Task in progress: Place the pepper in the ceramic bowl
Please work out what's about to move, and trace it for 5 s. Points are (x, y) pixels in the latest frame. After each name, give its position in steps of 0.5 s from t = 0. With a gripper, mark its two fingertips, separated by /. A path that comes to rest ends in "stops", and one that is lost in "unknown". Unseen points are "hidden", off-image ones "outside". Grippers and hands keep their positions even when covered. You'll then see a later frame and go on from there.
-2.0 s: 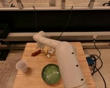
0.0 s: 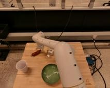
robot's right gripper: (46, 53)/(36, 51) (45, 53)/(37, 51) (45, 53)/(38, 52) (44, 53)/(40, 52) (43, 52)/(43, 52) (45, 51)/(44, 51) (46, 49)/(39, 49) (44, 47)/(34, 49) (43, 48)/(33, 52) (42, 50)/(33, 55) (41, 51)/(32, 56)

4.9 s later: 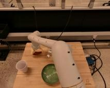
dark red pepper: (36, 53) (37, 53) (37, 53) (39, 53) (42, 53) (44, 54) (45, 54) (47, 56) (48, 57) (50, 59) (52, 62)
robot's right gripper: (41, 51)/(32, 56) (40, 52)/(33, 57) (38, 54)/(36, 55) (39, 54)/(39, 54) (42, 54)/(41, 55) (43, 55)/(43, 55) (45, 55)/(44, 56) (46, 57)/(45, 57) (47, 58)/(46, 59) (48, 60)/(48, 60) (50, 62)/(49, 62)

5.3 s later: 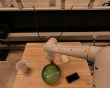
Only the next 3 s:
dark red pepper: (53, 63) (54, 64) (54, 65) (54, 65) (54, 65) stops
robot's right gripper: (51, 63)/(50, 64) (52, 64)/(51, 65) (52, 65)/(51, 65) (52, 65)/(51, 66) (54, 65)/(50, 68) (55, 64)/(49, 69) (56, 63)/(47, 70)

